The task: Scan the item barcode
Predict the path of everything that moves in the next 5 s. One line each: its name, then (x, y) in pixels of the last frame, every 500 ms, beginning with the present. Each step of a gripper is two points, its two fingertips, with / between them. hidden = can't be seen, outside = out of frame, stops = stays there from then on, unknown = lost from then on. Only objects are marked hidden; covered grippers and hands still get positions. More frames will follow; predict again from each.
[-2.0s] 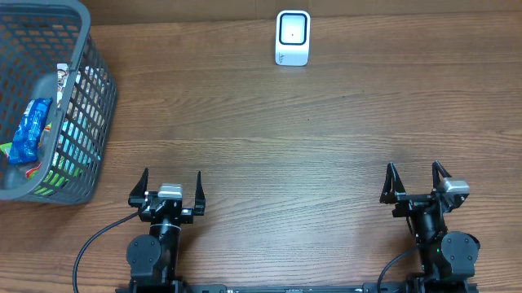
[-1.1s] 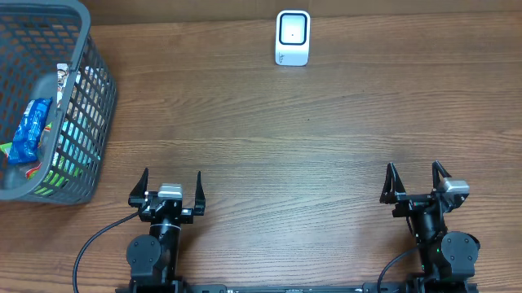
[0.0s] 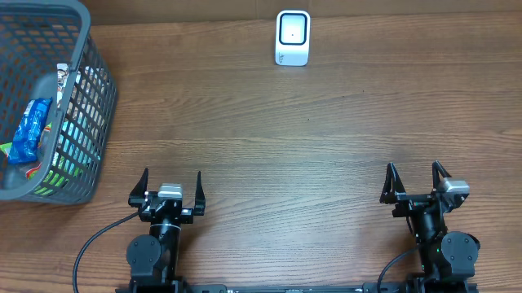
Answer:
robot's left gripper: (150, 170)/(194, 173) (150, 170)/(194, 173) (150, 170)/(195, 173) (150, 170)/(195, 173) (155, 166)/(200, 171) (148, 162)/(196, 167) (131, 111)/(183, 119) (138, 53)/(189, 62) (159, 59)/(202, 64) outside/(18, 52) outside/(33, 95)
robot's right gripper: (390, 164)/(432, 163) (390, 164)/(432, 163) (391, 164)/(433, 162) (390, 164)/(432, 162) (386, 165)/(428, 160) (389, 163)/(433, 157) (403, 134)/(454, 124) (392, 82)/(440, 77) (371, 72)/(411, 66) (369, 78)/(408, 73) (368, 79)/(407, 75)

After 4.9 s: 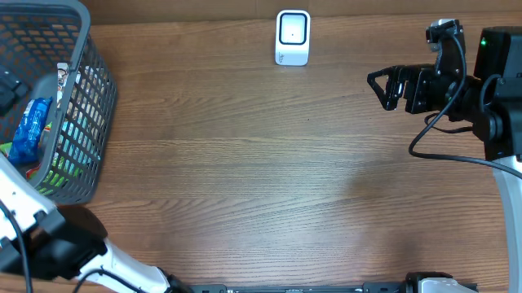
robot's left gripper: outside/(23, 90) (32, 143)/(59, 116) (55, 148)/(79, 126) (25, 142)/(50, 119) outside/(16, 124) outside/(10, 114) outside outside (35, 132)/(57, 112) (49, 142)/(73, 124) (72, 145)/(83, 136)

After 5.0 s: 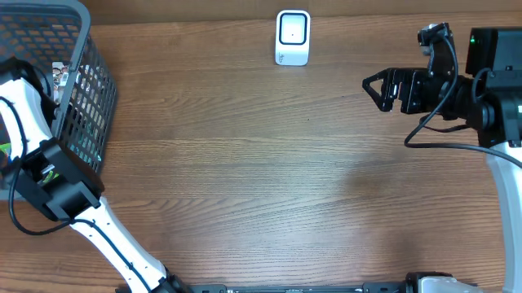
teal snack packet: (75, 138) (69, 132) (21, 106) (90, 120) (159, 135) (228, 149) stops
robot's left gripper: (72, 145)/(83, 136) (66, 134)/(66, 134) outside (88, 55)/(88, 55) (226, 123)/(226, 123) (219, 142)/(243, 140) (151, 47)/(189, 38) outside (13, 154)/(38, 128) (23, 168)/(53, 137) (46, 184)/(72, 157)

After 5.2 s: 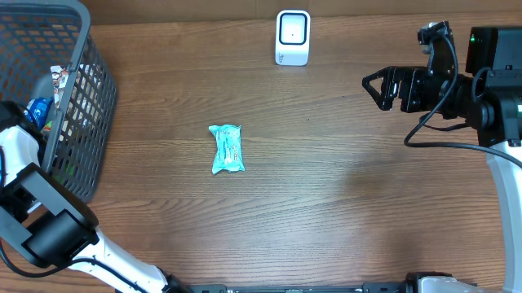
green candy bag: (46, 159) (44, 156) (52, 137) (56, 154) (57, 157) (55, 154) (52, 149) (57, 127) (72, 80) (198, 146) (205, 157)
blue cookie packet: (29, 131) (36, 126) (48, 106) (41, 114) stops
robot's left gripper: (53, 175)/(60, 167) (59, 165)/(59, 165) (18, 122)/(18, 122) outside (11, 143)/(40, 113) (43, 171)/(67, 145) (71, 161)/(72, 161) (3, 116)/(3, 116) (75, 80)/(76, 80) (198, 144)/(198, 144) (186, 125)/(210, 120)

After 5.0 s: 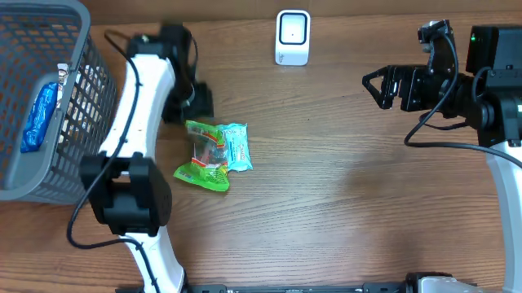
cream plastic pouch: (79, 101) (79, 101) (79, 101) (79, 102) (77, 103) (76, 105) (76, 109) (76, 109) (74, 113) (72, 119) (70, 122)
robot's left gripper: (186, 125)/(210, 120) (15, 60)/(65, 32) (21, 94)/(61, 73) (57, 117)/(88, 99) (78, 112)/(78, 112) (77, 120)/(80, 118) (48, 113)/(76, 96) (84, 118)/(84, 118) (34, 111)/(34, 111) (27, 121)/(61, 97) (67, 142)/(94, 124)

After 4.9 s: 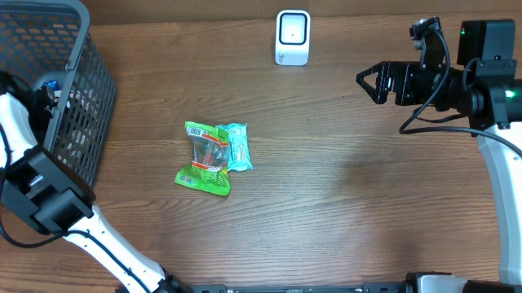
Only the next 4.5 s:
cream plastic pouch: (70, 122) (69, 122) (7, 62) (148, 211) (157, 211) stops
blue cookie packet: (38, 116) (38, 116) (38, 116) hidden hidden (38, 116) (39, 116) (43, 116) (61, 117) (75, 118)
robot's left gripper: (61, 140)/(91, 120) (82, 134)/(83, 133) outside (103, 75)/(103, 75) (105, 84)/(135, 75) outside/(15, 54) (17, 106)/(49, 87) (36, 124)/(59, 110) (63, 130)/(63, 130) (86, 130)/(100, 118)

